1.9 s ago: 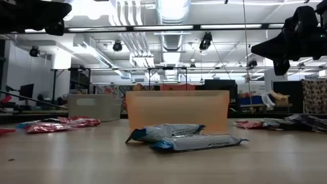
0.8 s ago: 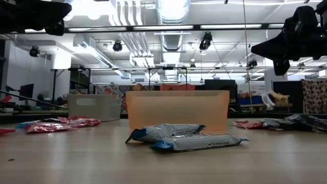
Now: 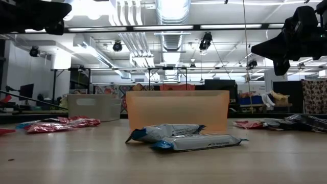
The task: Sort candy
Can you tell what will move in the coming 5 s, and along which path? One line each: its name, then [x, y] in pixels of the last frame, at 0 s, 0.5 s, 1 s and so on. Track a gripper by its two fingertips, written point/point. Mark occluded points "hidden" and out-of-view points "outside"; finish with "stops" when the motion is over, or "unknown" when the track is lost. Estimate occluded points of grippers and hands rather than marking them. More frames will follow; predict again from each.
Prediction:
robot's left gripper: [69, 7]/[69, 7] outside outside [88, 17]/[88, 17] [96, 13]/[96, 13] [97, 17]/[97, 17] [98, 18]/[98, 18] [100, 22]/[100, 22] [100, 20]/[100, 20] [101, 21]/[101, 21] [103, 20]/[103, 20]
robot's right gripper: [252, 58]/[251, 58] [252, 44]/[252, 45] [252, 21]/[251, 22] [257, 65]/[257, 66] [263, 83]/[262, 84] [255, 102]/[252, 103] [255, 127]/[253, 126] [255, 134]/[255, 134] [242, 94]/[242, 94] [251, 91]/[249, 92] [270, 125]/[260, 121]

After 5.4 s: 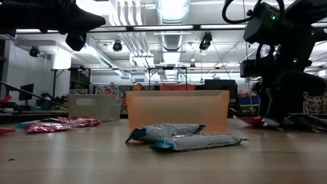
red candy packet: [256, 122] [252, 103] [219, 57] [198, 59] [178, 70] [162, 78] hidden hidden hidden hidden hidden
robot's left gripper: [104, 22]/[104, 22] [105, 24]/[105, 24] [105, 13]/[105, 13] [96, 30]/[96, 30] [76, 41]/[76, 41] [50, 50]/[50, 50] [25, 70]/[25, 70] [34, 93]/[36, 93] [24, 107]/[39, 108] [28, 114]/[41, 116] [32, 117]/[44, 120]
robot's right gripper: [270, 134]/[264, 131] [255, 105]/[255, 105] [216, 60]/[216, 60] [195, 64]/[196, 64] [172, 75]/[173, 75] [160, 84]/[164, 83] [165, 76]/[171, 76] [173, 63]/[177, 64] stops

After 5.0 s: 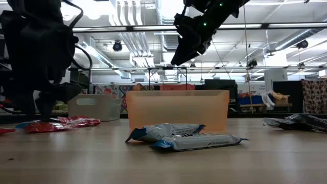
silver and blue candy bar: [37, 124] [36, 124] [32, 123] [29, 120] [39, 107] [74, 67] [90, 71] hidden hidden hidden hidden
robot's left gripper: [32, 117]/[44, 120] [32, 122]/[44, 125] [34, 122]/[39, 123] [37, 116]/[38, 116] [42, 108]/[42, 108] [85, 59]/[85, 59] [104, 69]/[104, 69] [99, 92]/[99, 92] [99, 89]/[103, 89] [114, 57]/[116, 55] [112, 47]/[112, 44]
robot's right gripper: [174, 63]/[178, 64] [175, 64]/[179, 65] [175, 64]/[179, 65] [175, 64]/[179, 65] [177, 68]/[181, 68] [180, 57]/[183, 58] [184, 54]/[189, 54] [185, 58]/[189, 58] [187, 58]/[192, 59] [203, 65]/[209, 70] [242, 64]/[250, 70]

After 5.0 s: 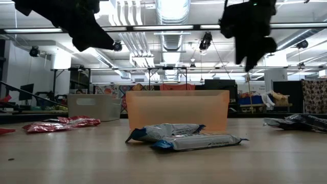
dark brown candy packet: [311, 123] [311, 123] [311, 122] [313, 118] [267, 64] [188, 13] [177, 61] [178, 122] stops
robot's left gripper: [112, 47]/[112, 44] [117, 51]/[117, 48] [119, 57]/[119, 54] [119, 57]/[119, 54] [117, 56]/[117, 52] [103, 64]/[103, 60] [82, 78]/[83, 74] [82, 78]/[82, 74] [87, 87]/[89, 83] [90, 97]/[89, 99] [85, 114]/[85, 119]
robot's right gripper: [242, 64]/[250, 70] [299, 76]/[312, 81] outside outside [263, 64]/[264, 64] [183, 21]/[183, 22] [178, 66]/[179, 66] [181, 51]/[184, 54] [192, 38]/[194, 41] [195, 47]/[197, 48] [196, 49]/[198, 50]

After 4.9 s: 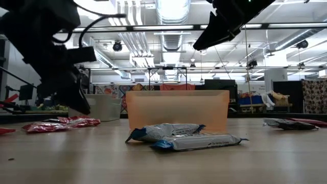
red candy packet: [79, 122] [77, 122] [74, 122] [74, 122] [75, 123] [76, 123] [78, 121] [91, 105] [110, 78] [129, 51] [144, 69]
robot's left gripper: [87, 110]/[87, 114] [82, 121]/[83, 126] [81, 123]/[81, 123] [87, 95]/[87, 95] [81, 105]/[80, 105] [80, 121]/[80, 126] [80, 126]/[81, 128] [89, 112]/[89, 112] [107, 60]/[107, 60] [133, 45]/[133, 45] [147, 62]/[148, 62]
robot's right gripper: [195, 48]/[197, 49] [196, 49]/[198, 51] [196, 49]/[198, 51] [196, 49]/[198, 51] [197, 52]/[199, 53] [198, 53]/[200, 54] [198, 53]/[200, 55] [198, 53]/[200, 55] [197, 52]/[198, 53] [192, 52]/[193, 52] [191, 55]/[192, 57]

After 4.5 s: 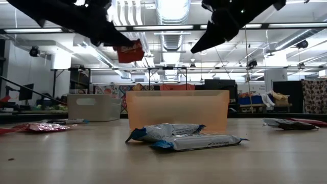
red candy packet: [129, 51] [144, 69] [159, 86] hidden hidden hidden hidden hidden hidden hidden hidden
dark brown candy packet: hidden hidden hidden hidden hidden hidden hidden hidden [320, 127] [279, 94] [228, 53]
robot's left gripper: [133, 45]/[133, 45] [147, 62]/[148, 62] [161, 84]/[161, 84] [162, 86]/[164, 86] [159, 54]/[160, 52] [144, 41]/[144, 36] stops
robot's right gripper: [192, 52]/[193, 52] [191, 55]/[192, 57] [194, 56]/[196, 59] [206, 54]/[208, 59] [238, 49]/[239, 61] outside outside outside outside [307, 79]/[307, 79] [243, 51]/[243, 51]

